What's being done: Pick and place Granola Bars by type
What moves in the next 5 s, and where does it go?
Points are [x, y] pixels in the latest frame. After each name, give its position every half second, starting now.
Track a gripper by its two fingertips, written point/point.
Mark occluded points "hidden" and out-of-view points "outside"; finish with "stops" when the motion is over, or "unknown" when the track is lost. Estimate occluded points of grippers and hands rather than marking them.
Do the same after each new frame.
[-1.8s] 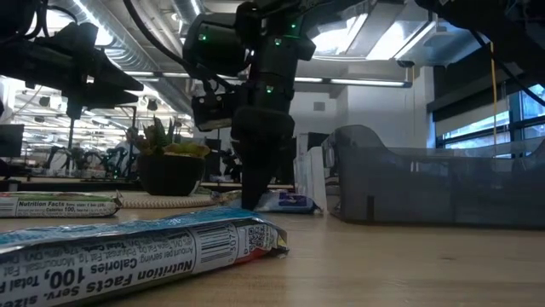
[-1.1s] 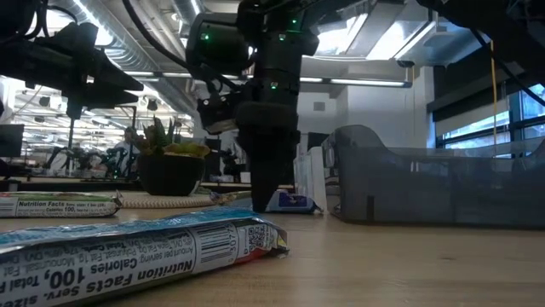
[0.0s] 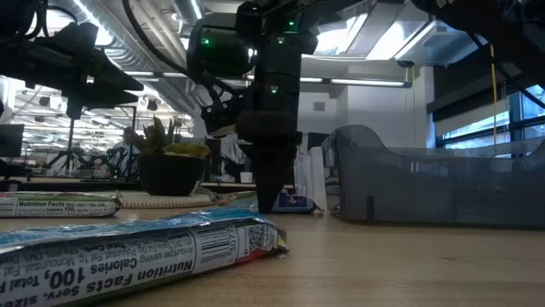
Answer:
purple and blue granola bar: [274, 203] [264, 202] [262, 201] [262, 201] [261, 167] [302, 98] [375, 150] [434, 199] [431, 201] stops
robot's right gripper: [265, 219]/[271, 211] [263, 215]/[272, 206] [254, 216]/[266, 207] [256, 215]/[259, 212] [252, 173]/[253, 172] [302, 69]/[300, 74] [418, 84]/[409, 88] [441, 182]/[434, 180] [453, 188]/[440, 185] [476, 128]/[477, 126] outside

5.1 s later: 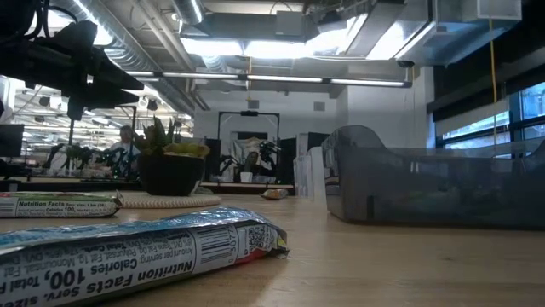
pale wrapped granola bar: hidden hidden hidden hidden hidden hidden hidden [421, 30] [357, 62] hidden hidden
robot's right gripper: outside outside outside outside outside outside outside [392, 26]/[393, 30] [328, 89]/[329, 90] [330, 166]/[331, 165] [343, 181]/[342, 179]

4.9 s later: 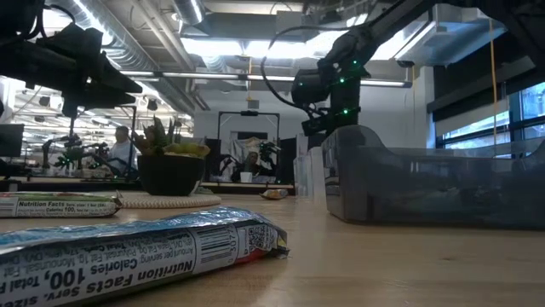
orange granola bar: [274, 194] [274, 194] [274, 194] [274, 194] [274, 194] [274, 194] [274, 194] [274, 194] [275, 194] [272, 195] [262, 198]
robot's right gripper: [340, 180]/[339, 179] [349, 181]/[346, 178] [315, 130]/[312, 126] [278, 129]/[282, 129] [262, 130]/[271, 127] [264, 169]/[273, 164] [270, 177]/[275, 171] [267, 182]/[269, 174] [270, 189]/[271, 179] [272, 196]/[271, 185] [261, 200]/[260, 187]

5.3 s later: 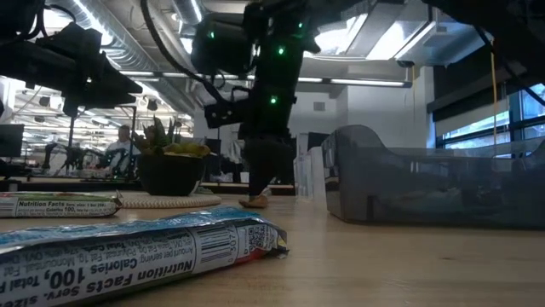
orange granola bar: [255, 200] [252, 208] [258, 212] [258, 213] [258, 213] [258, 213] [260, 214] [263, 215] [263, 198] [253, 112] [257, 50]
light blue granola bar: [136, 256] [136, 256] [135, 257] [134, 258] [134, 258] [134, 258] [135, 258] [136, 259] [139, 260] [147, 263] [153, 266]
robot's right gripper: [255, 204]/[254, 189] [251, 221]/[251, 203] [255, 228]/[260, 210] [176, 60]/[217, 88] [180, 128]/[242, 147] [198, 185]/[264, 196] [209, 211]/[278, 219] [212, 229]/[280, 234] [241, 236]/[276, 237] [226, 207]/[257, 210] [261, 43]/[278, 52]

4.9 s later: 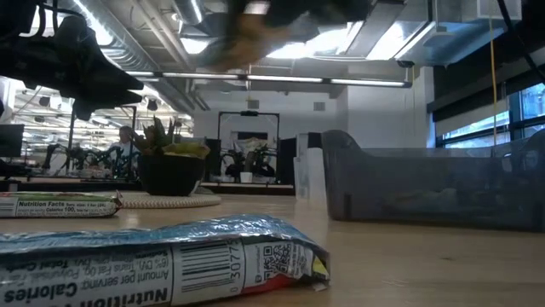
orange granola bar: [245, 43] [306, 82] [368, 121] hidden hidden hidden hidden hidden hidden hidden hidden
green granola bar: [56, 205] [56, 205] [56, 205] [56, 205] [56, 205] [56, 205] [56, 205] [56, 205] [56, 205] [56, 205] [63, 196]
robot's left gripper: [142, 98]/[143, 89] [142, 98]/[142, 88] [141, 98]/[141, 87] [153, 61]/[150, 50] [180, 60]/[179, 55] [178, 69]/[175, 60] [172, 71]/[167, 59] [170, 76]/[164, 50] [125, 131]/[107, 114] [74, 207]/[53, 213] [72, 211]/[62, 214]
robot's right gripper: [222, 52]/[244, 64] [305, 44]/[314, 48] [384, 123]/[383, 122] [391, 164]/[387, 163] [394, 179]/[390, 177] [390, 179]/[381, 176] [376, 176]/[368, 173] [376, 176]/[368, 173] [376, 176]/[368, 173] [371, 175]/[364, 172] [368, 159]/[364, 159]

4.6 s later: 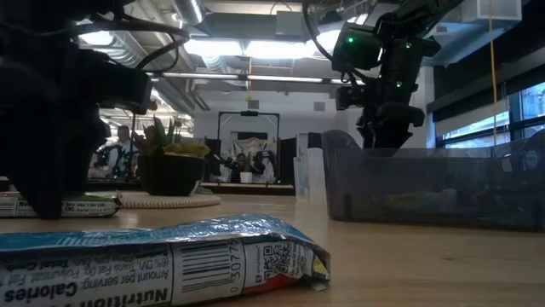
green granola bar: [56, 205] [65, 194] [96, 174] [221, 120] [299, 95] [308, 115] [317, 135] hidden hidden hidden hidden
robot's left gripper: [71, 212]/[49, 219] [71, 211]/[63, 214] [124, 173]/[121, 171] [253, 110]/[253, 109] [317, 82]/[318, 81] [324, 133]/[325, 132] [323, 140]/[324, 140] [322, 144]/[324, 143] [324, 144]/[327, 143] [322, 138]/[328, 134] [255, 79]/[256, 69]
robot's right gripper: [371, 175]/[364, 172] [365, 146]/[362, 147] [363, 92]/[362, 99] [370, 91]/[370, 101] [369, 96]/[373, 103] stops

